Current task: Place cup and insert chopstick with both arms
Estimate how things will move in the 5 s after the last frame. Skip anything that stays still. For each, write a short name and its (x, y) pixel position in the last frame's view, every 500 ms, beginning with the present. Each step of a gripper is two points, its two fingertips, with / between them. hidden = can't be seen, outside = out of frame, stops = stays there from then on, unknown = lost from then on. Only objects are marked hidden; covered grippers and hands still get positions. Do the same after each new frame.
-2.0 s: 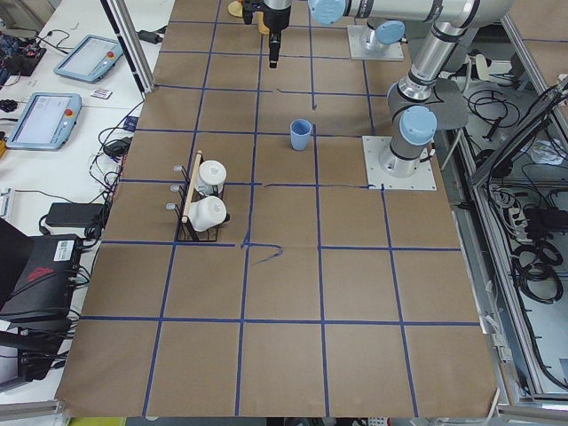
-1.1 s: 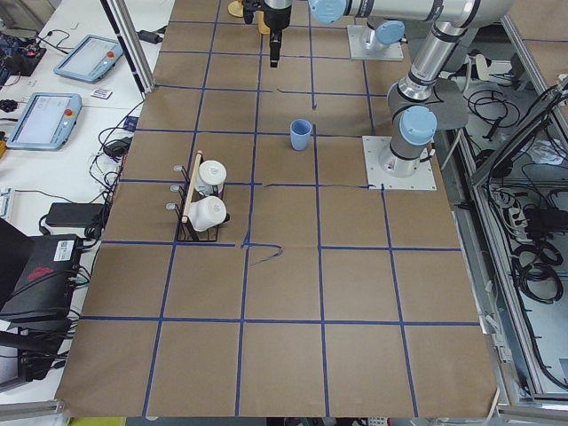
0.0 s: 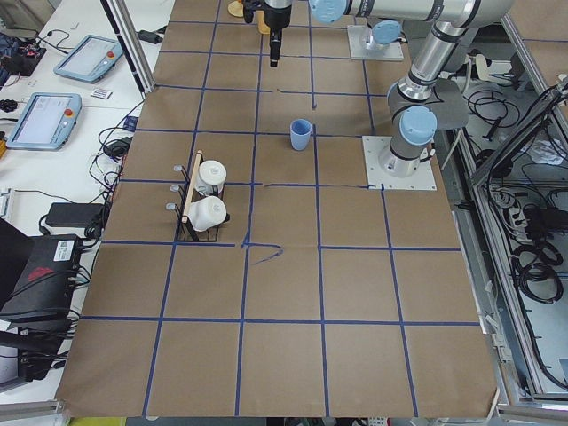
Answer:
light blue cup: (301, 134) (301, 134) (301, 134) (301, 134) (301, 134) (300, 135) (293, 129) (269, 110) (245, 90) (229, 78) (227, 77)
robot's left gripper: (274, 67)/(275, 49) (275, 68)/(275, 49) (276, 72)/(277, 54) (292, 99)/(292, 81) (299, 122)/(299, 104) (302, 129)/(302, 115) (297, 123)/(297, 122) (273, 105)/(273, 104) (245, 79)/(245, 78) (230, 67)/(230, 66) (230, 70)/(230, 65)

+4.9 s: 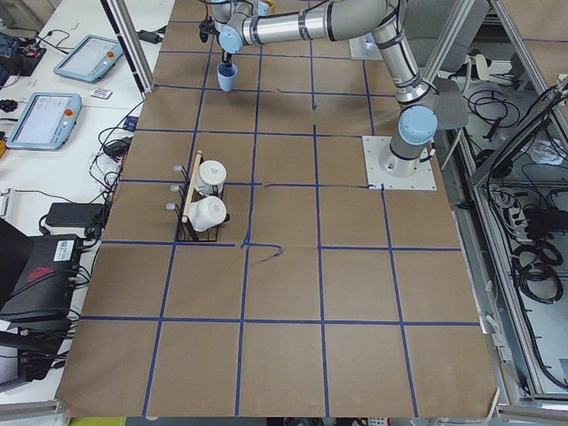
pink chopstick: hidden hidden hidden hidden hidden (232, 39) (232, 46) (232, 54) (233, 62) stops
robot's left gripper: (230, 67)/(230, 66) (228, 69)/(229, 57) (238, 56)/(240, 39) (272, 50)/(272, 33) (278, 62)/(280, 45) (272, 64)/(274, 47) stops
robot's right gripper: outside outside outside outside outside (232, 14)/(231, 13) (229, 27)/(228, 26) (228, 37)/(227, 36) (225, 32)/(225, 24) outside outside

